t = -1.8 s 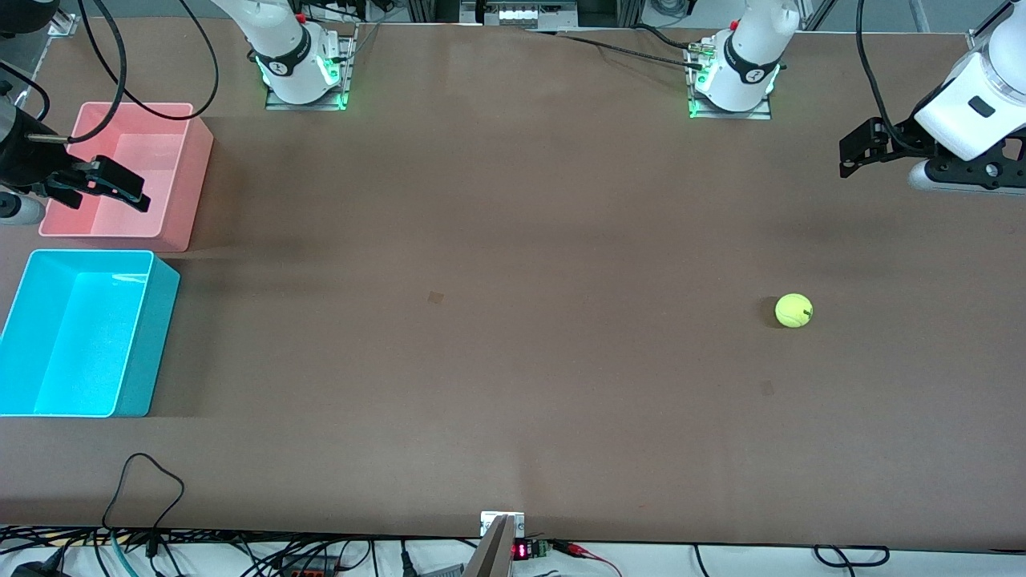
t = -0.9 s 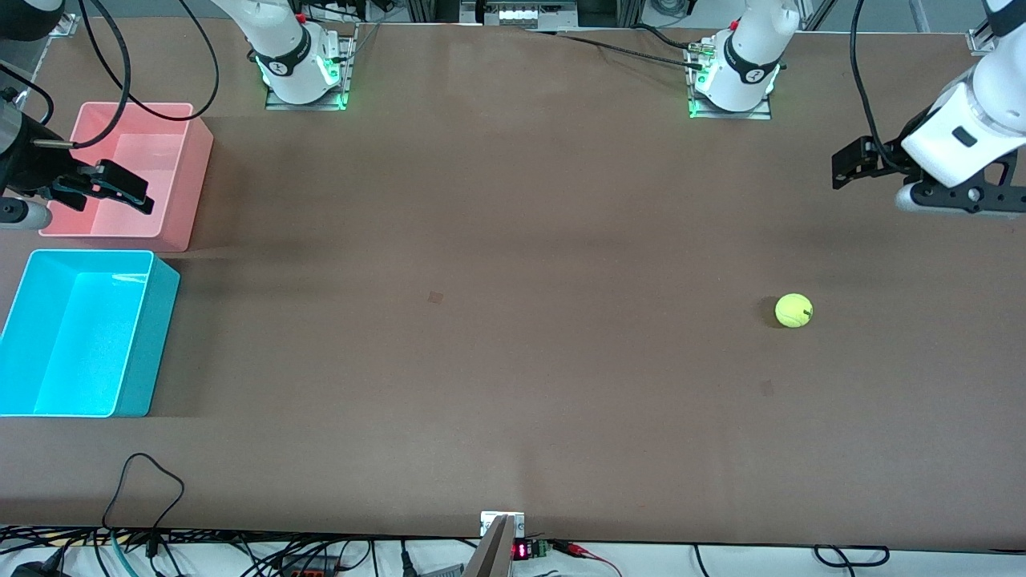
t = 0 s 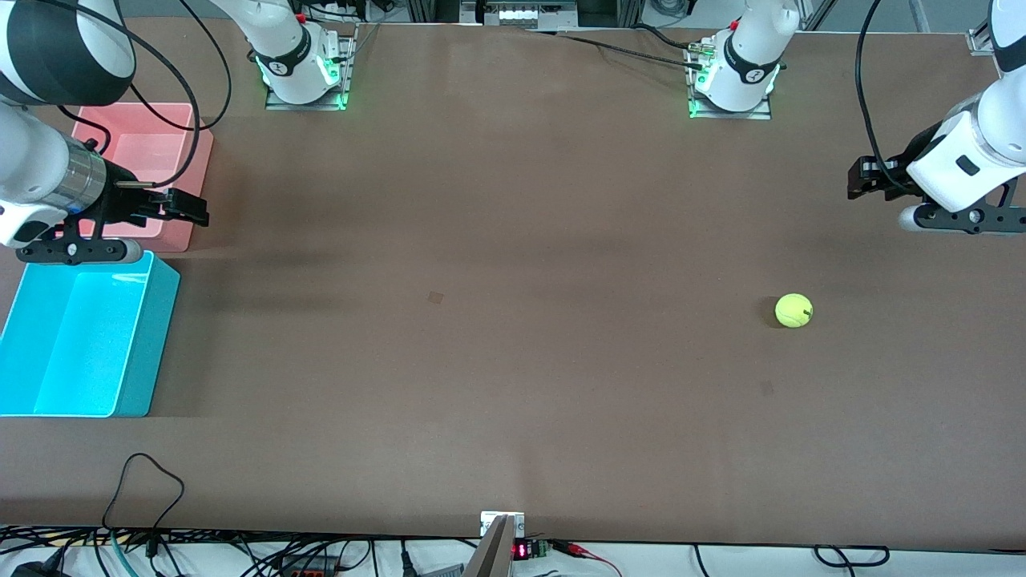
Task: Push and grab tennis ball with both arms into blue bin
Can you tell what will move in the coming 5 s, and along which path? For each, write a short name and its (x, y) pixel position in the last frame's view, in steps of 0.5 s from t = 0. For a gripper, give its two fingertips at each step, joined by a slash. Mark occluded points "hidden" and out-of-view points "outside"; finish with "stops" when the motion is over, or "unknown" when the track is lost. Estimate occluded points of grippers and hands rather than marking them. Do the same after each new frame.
yellow tennis ball: (794, 311) (794, 311) (794, 311) (794, 311) (794, 311) (786, 311) (725, 308) (606, 303) (508, 301) (420, 300) (354, 302)
robot's left gripper: (850, 192)/(888, 194) (859, 169)/(859, 169) (872, 227)/(872, 228) (869, 278)/(870, 278) (849, 306)/(849, 306) (839, 312)/(839, 312) (742, 314)/(743, 315) (751, 308)/(751, 309) (813, 281)/(814, 282) (870, 250)/(871, 252) (882, 200)/(905, 221)
robot's right gripper: (146, 221)/(203, 220) (156, 218)/(212, 216) (174, 217)/(227, 216) (183, 215)/(235, 214) (188, 225)/(239, 224) (195, 221)/(245, 220) (201, 225)/(250, 223) (209, 230)/(258, 228) (214, 231)/(263, 228) (225, 227)/(271, 225) (222, 241)/(267, 240)

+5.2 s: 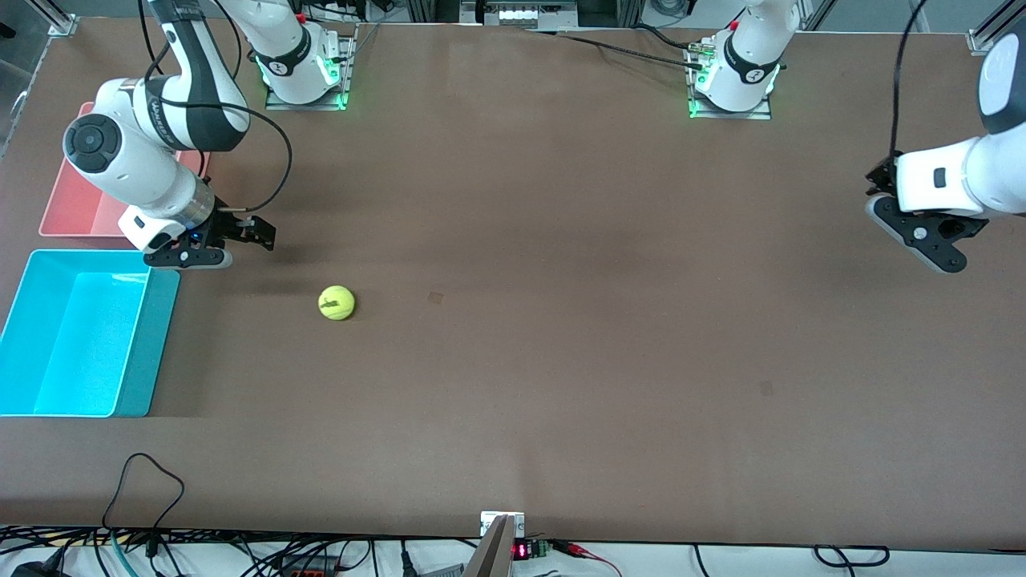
yellow tennis ball: (337, 303) (301, 303) (274, 308) (269, 308) (270, 307) (269, 306) (272, 305) (273, 305) (271, 306) (196, 292) (110, 275)
robot's left gripper: (874, 191)/(908, 219) (854, 202)/(915, 220) (849, 217)/(913, 217) (850, 189)/(915, 193) stops
robot's right gripper: (224, 247)/(269, 246) (233, 272)/(277, 270) (238, 290)/(281, 285) (228, 311)/(271, 306) (231, 317)/(273, 311) (243, 316)/(285, 309) (253, 311)/(293, 304) (257, 310)/(293, 303) (261, 310)/(289, 305) (205, 306)/(237, 301) (99, 280)/(132, 275)

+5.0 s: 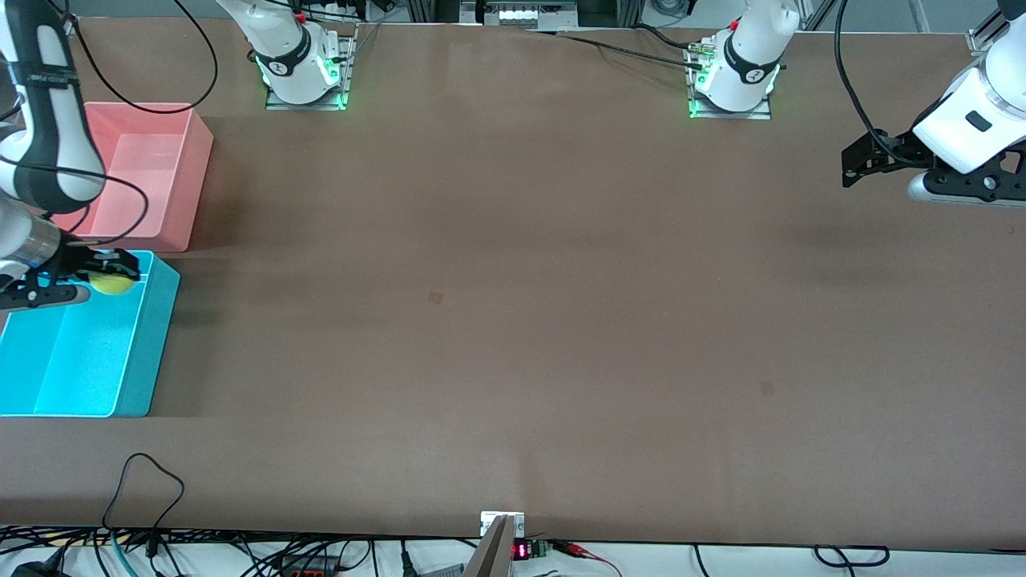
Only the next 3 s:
yellow tennis ball: (112, 274) (92, 284) (111, 284) stops
robot's right gripper: (104, 281)/(138, 277) (84, 289)/(116, 285) (104, 287)/(133, 283) (95, 289)/(137, 283) (49, 302)/(99, 296) (22, 260)/(87, 248) (42, 208)/(113, 198)

